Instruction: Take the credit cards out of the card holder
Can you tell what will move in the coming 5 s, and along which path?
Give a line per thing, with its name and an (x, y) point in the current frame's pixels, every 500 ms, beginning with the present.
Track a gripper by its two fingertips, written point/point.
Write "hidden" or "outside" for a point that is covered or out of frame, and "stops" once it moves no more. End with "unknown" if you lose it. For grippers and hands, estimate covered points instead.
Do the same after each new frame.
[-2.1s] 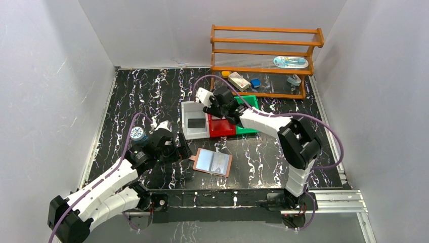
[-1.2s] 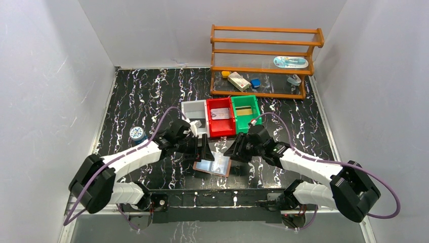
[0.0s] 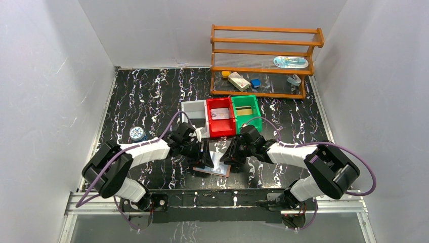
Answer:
robot's left gripper: (204, 167)/(213, 167) (204, 173)/(213, 173) (202, 147)/(215, 148) (194, 157)/(207, 157) (196, 164)/(206, 164) (194, 163)/(206, 162) (205, 160)/(216, 159) (206, 166)/(214, 165) (211, 166)/(214, 165) (214, 169)/(215, 169) (213, 163)/(215, 163)

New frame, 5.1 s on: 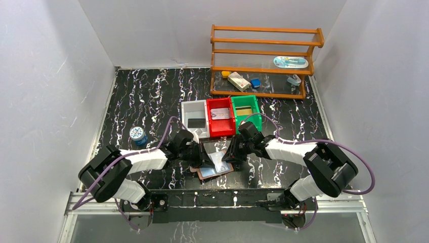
pale credit card with black stripe: (221, 162) (218, 164) (218, 164) (217, 164) (216, 162) (215, 161) (210, 162) (207, 164) stops
robot's left gripper: (214, 165)/(215, 165) (202, 164)/(208, 163) (194, 166)/(201, 164) (195, 168)/(200, 167) (197, 168)/(201, 167) (197, 168)/(201, 167) (196, 167)/(199, 166) (187, 163)/(193, 162) (195, 162)/(201, 161) (201, 166)/(206, 165) (200, 169)/(204, 168)
robot's right gripper: (222, 159)/(225, 161) (221, 159)/(227, 162) (218, 161)/(224, 163) (218, 163)/(222, 164) (217, 159)/(223, 161) (215, 159)/(218, 160) (206, 160)/(210, 161) (202, 162)/(207, 163) (209, 156)/(215, 158) (208, 157)/(213, 160) (207, 159)/(212, 161)

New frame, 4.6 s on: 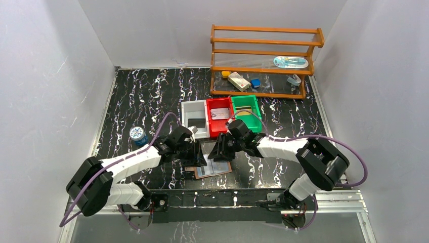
pale credit card with black stripe: (205, 166) (206, 165) (206, 165) (206, 164) (207, 164) (208, 164) (210, 163) (212, 163) stops
robot's right gripper: (208, 157)/(213, 159) (207, 158)/(212, 161) (208, 162)/(211, 164) (209, 163)/(211, 164) (208, 163)/(210, 165) (211, 162)/(212, 162) (215, 162)/(216, 163) (215, 163)/(216, 163) (213, 162)/(215, 163) stops

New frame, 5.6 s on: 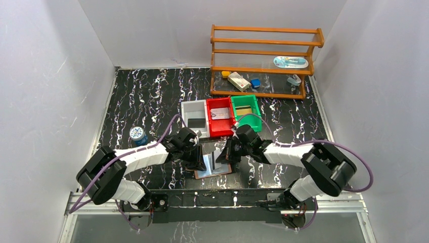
pale credit card with black stripe: (217, 160) (221, 145) (217, 126) hidden hidden (220, 116) (219, 117) (219, 117) (219, 116) stops
robot's left gripper: (203, 169)/(206, 169) (197, 160)/(207, 159) (185, 155)/(201, 153) (184, 156)/(200, 153) (181, 156)/(198, 154) stops
robot's right gripper: (217, 160)/(217, 160) (223, 147)/(223, 147) (228, 124)/(228, 124) (224, 115)/(224, 115) (222, 110)/(222, 110) (221, 108)/(221, 108) (221, 110)/(221, 110) (221, 114)/(221, 108) (219, 112)/(221, 105) (216, 114)/(220, 112) (216, 124)/(220, 123)

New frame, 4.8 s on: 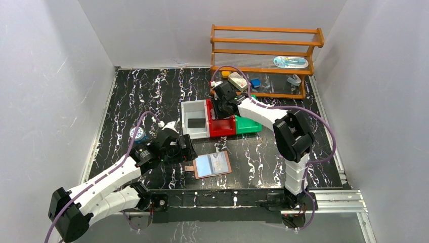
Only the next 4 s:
robot's left gripper: (179, 158)/(196, 155) (179, 158)/(196, 155) (179, 158)/(196, 155) (179, 159)/(197, 155) (181, 157)/(199, 154) (189, 156)/(206, 153) (195, 160)/(211, 156) (196, 162)/(212, 159) (205, 163)/(215, 161)
robot's right gripper: (216, 118)/(220, 116) (217, 123)/(221, 122) (218, 118)/(222, 117) (214, 112)/(220, 111) (220, 118)/(236, 119) (219, 146)/(229, 150) (217, 156)/(224, 159) (219, 159)/(224, 162) (220, 160)/(224, 162)

